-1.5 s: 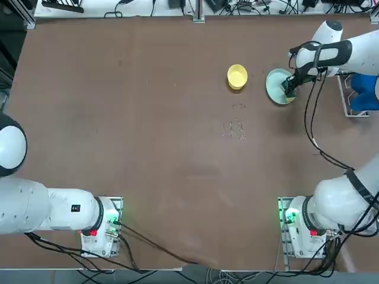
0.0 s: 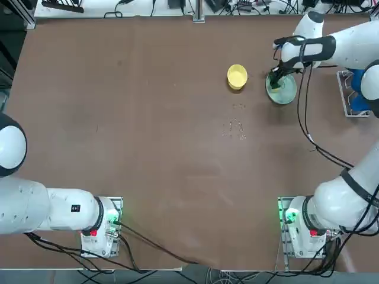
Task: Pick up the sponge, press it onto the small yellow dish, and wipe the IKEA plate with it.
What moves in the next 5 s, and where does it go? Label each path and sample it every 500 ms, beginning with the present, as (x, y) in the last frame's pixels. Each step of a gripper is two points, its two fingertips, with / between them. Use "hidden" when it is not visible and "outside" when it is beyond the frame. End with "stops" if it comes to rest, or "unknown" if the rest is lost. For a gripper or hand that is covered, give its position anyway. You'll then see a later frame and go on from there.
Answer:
green and yellow sponge: (275, 82) (275, 75) (275, 68) (273, 64) (257, 75) (248, 91) (241, 107) (236, 118) (232, 122) (229, 127) (228, 127)
right gripper: (271, 83)/(277, 80) (271, 76)/(277, 73) (272, 69)/(277, 66) (269, 65)/(274, 62) (254, 74)/(260, 73) (244, 90)/(250, 89) (237, 107)/(244, 106) (232, 117)/(239, 117) (229, 122)/(236, 121) (225, 126)/(232, 126) (222, 125)/(234, 125)

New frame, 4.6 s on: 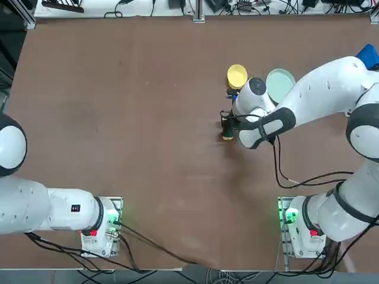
right gripper: (224, 127)/(232, 127) (221, 125)/(234, 125) (222, 110)/(238, 110) (227, 84)/(243, 84) (230, 64)/(247, 64) outside outside outside outside outside outside

